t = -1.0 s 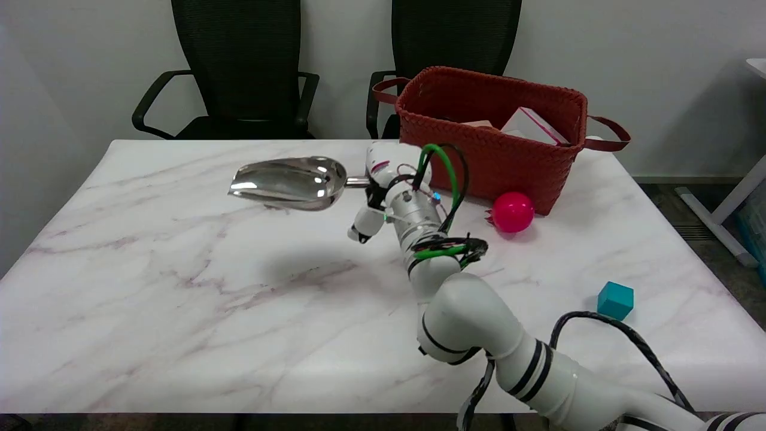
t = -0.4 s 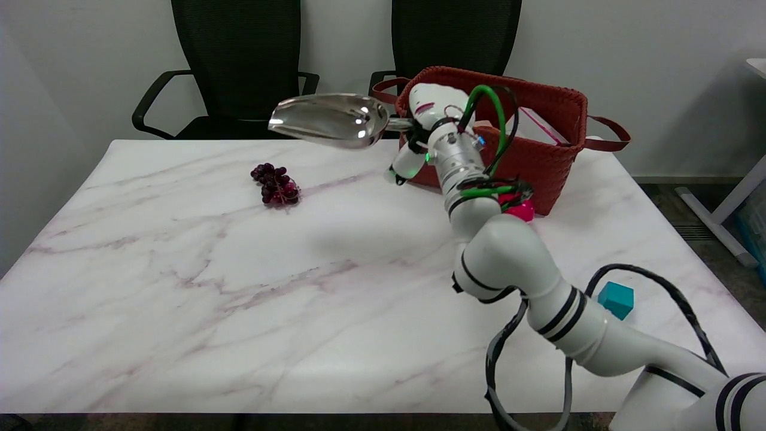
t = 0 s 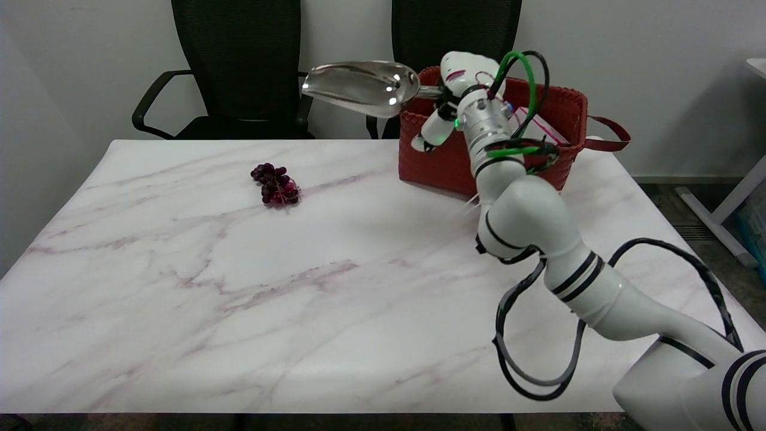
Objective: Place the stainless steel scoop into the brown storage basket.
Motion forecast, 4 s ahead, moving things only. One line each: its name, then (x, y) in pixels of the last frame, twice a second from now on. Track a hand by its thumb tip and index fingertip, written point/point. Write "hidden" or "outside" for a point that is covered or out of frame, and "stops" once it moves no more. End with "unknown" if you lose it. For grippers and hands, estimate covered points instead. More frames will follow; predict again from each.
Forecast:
stainless steel scoop: (379, 89) (430, 58) (470, 53) (483, 62) (487, 67) (487, 97) (486, 121) stops
white five-fingered robot hand: (418, 145)/(442, 99) (462, 113)/(488, 71) (501, 103)/(525, 64) (517, 105)/(537, 71) (524, 105)/(540, 74) (522, 115)/(544, 52) (531, 111)/(562, 23) (557, 88)/(592, 5) (586, 117)/(638, 0)

